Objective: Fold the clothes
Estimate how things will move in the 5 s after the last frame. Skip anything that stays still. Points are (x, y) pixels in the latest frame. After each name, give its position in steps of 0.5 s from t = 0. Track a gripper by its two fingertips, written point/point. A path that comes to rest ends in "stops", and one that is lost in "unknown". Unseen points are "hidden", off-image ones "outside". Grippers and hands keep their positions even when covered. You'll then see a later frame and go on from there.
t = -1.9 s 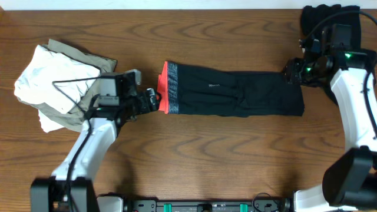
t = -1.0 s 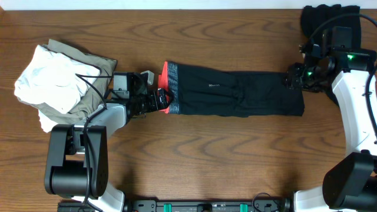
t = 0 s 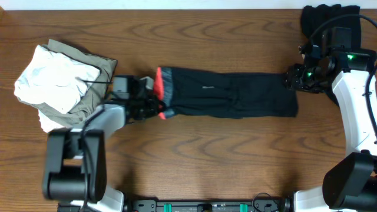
black leggings with red waistband: (223, 94) (182, 92) (177, 92) (192, 91) (200, 92) (203, 91) (212, 91) (226, 90) stops
robot's left gripper: (160, 105)/(161, 105) (114, 88)/(115, 88) (123, 88)/(124, 87) (169, 85)/(170, 86) (184, 93)/(185, 93) (183, 69)/(184, 70) (208, 78)/(210, 79) (238, 84)/(252, 100) (173, 64)/(197, 73) (164, 73)/(186, 75) (165, 73)/(187, 76)
robot's right gripper: (282, 81)/(296, 84) (282, 81)/(296, 84) (283, 83)/(296, 85) (282, 84)/(295, 88) (282, 86)/(295, 89) (282, 86)/(295, 89) (282, 87)/(295, 91) (280, 86)/(293, 90) (254, 79)/(271, 80) (228, 82)/(242, 81) (234, 86)/(235, 86)

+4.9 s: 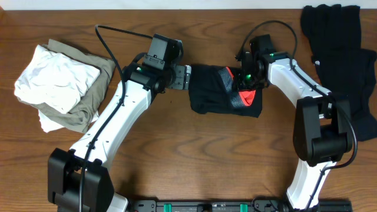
black leggings with red waistband: (226, 90) (234, 85) (240, 90) (240, 90) (240, 90) (240, 90) (240, 90) (240, 90) (240, 90) (238, 89) (234, 88)
robot's right gripper: (233, 87)/(235, 87) (251, 68)/(252, 68) (261, 77)/(269, 77) (255, 86)/(262, 87) (253, 91)/(260, 92) (255, 90)/(255, 90) (278, 79)/(278, 79) (266, 87)/(274, 89) (253, 97)/(260, 99) (250, 96)/(255, 98) (243, 94)/(247, 95)

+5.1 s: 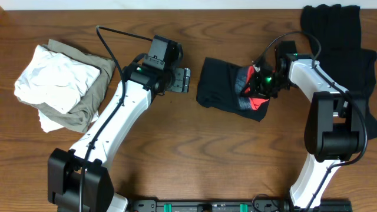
robot's right gripper: (241, 94)/(246, 95) (239, 90)/(241, 90) (247, 89)/(247, 89) (251, 85)/(257, 87) (245, 93)/(252, 94) (244, 93)/(246, 93) (243, 94)/(246, 95) (253, 100)/(257, 102) (242, 97)/(247, 99) (242, 86)/(248, 88) (242, 84)/(249, 85)

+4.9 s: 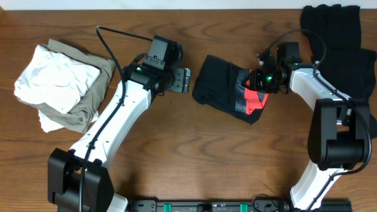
black leggings with red waistband: (229, 89) (229, 89) (229, 89) (230, 89) (232, 90) (233, 91) (236, 93) (238, 96) (239, 99) (231, 104) (231, 111)
robot's left gripper: (164, 77)/(186, 80) (164, 77)/(186, 80) (164, 78)/(186, 80) (164, 78)/(186, 80) (163, 78)/(186, 81) (163, 78)/(186, 81) (180, 64)/(202, 68) (208, 68)/(228, 74) (205, 96)/(224, 103) (199, 109)/(217, 114) (204, 132)/(220, 132)
robot's right gripper: (243, 83)/(250, 85) (241, 85)/(244, 85) (242, 83)/(243, 84) (242, 79)/(247, 80) (241, 84)/(241, 84) (265, 82)/(265, 82) (270, 99)/(270, 99) (272, 103)/(272, 103) (274, 103)/(276, 103) (274, 106)/(276, 106) (268, 103)/(268, 103)

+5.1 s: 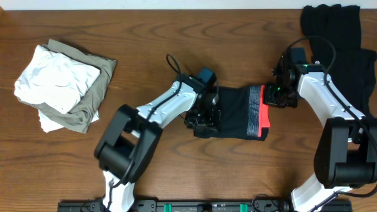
black leggings with red waistband: (231, 112) (231, 112) (231, 112) (231, 111) (231, 109) (231, 109) (232, 109) (231, 108) (229, 104) stops
robot's left gripper: (203, 129)/(219, 130) (191, 76)/(214, 81) (197, 82)/(217, 90) (191, 98)/(210, 106) (187, 118)/(208, 121) (202, 142)/(219, 144) (187, 123)/(207, 129) (180, 91)/(200, 98) (184, 100)/(204, 105) (187, 99)/(207, 103) (204, 102)/(223, 106)
robot's right gripper: (269, 103)/(269, 103) (272, 95)/(273, 95) (248, 116)/(250, 116) (244, 128)/(246, 128) (248, 111)/(251, 111) (245, 93)/(250, 93) (247, 88)/(253, 87) (248, 105)/(253, 105) (242, 96)/(246, 96) (236, 96)/(241, 96) (236, 97)/(241, 96)

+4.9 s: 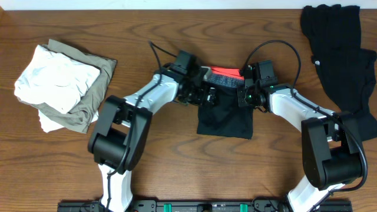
black leggings with red waistband: (227, 103) (227, 105) (229, 107) (181, 106) (128, 93) (109, 85) (90, 78) (74, 72) (70, 74) stops
robot's left gripper: (199, 100)/(219, 104) (210, 106)/(226, 109) (213, 112)/(214, 112) (159, 107)/(160, 107) (108, 86)/(108, 86) (88, 67)/(89, 67) (60, 66)/(61, 66) (47, 71)/(48, 70) (24, 89)/(42, 80) (34, 67)/(50, 52) (27, 57)/(39, 40)
robot's right gripper: (236, 97)/(241, 96) (236, 97)/(241, 97) (236, 99)/(241, 98) (257, 82)/(263, 82) (262, 87)/(269, 86) (262, 87)/(269, 87) (262, 88)/(269, 88) (262, 89)/(269, 88) (263, 89)/(270, 89) (264, 90)/(271, 90) (265, 93)/(272, 93)

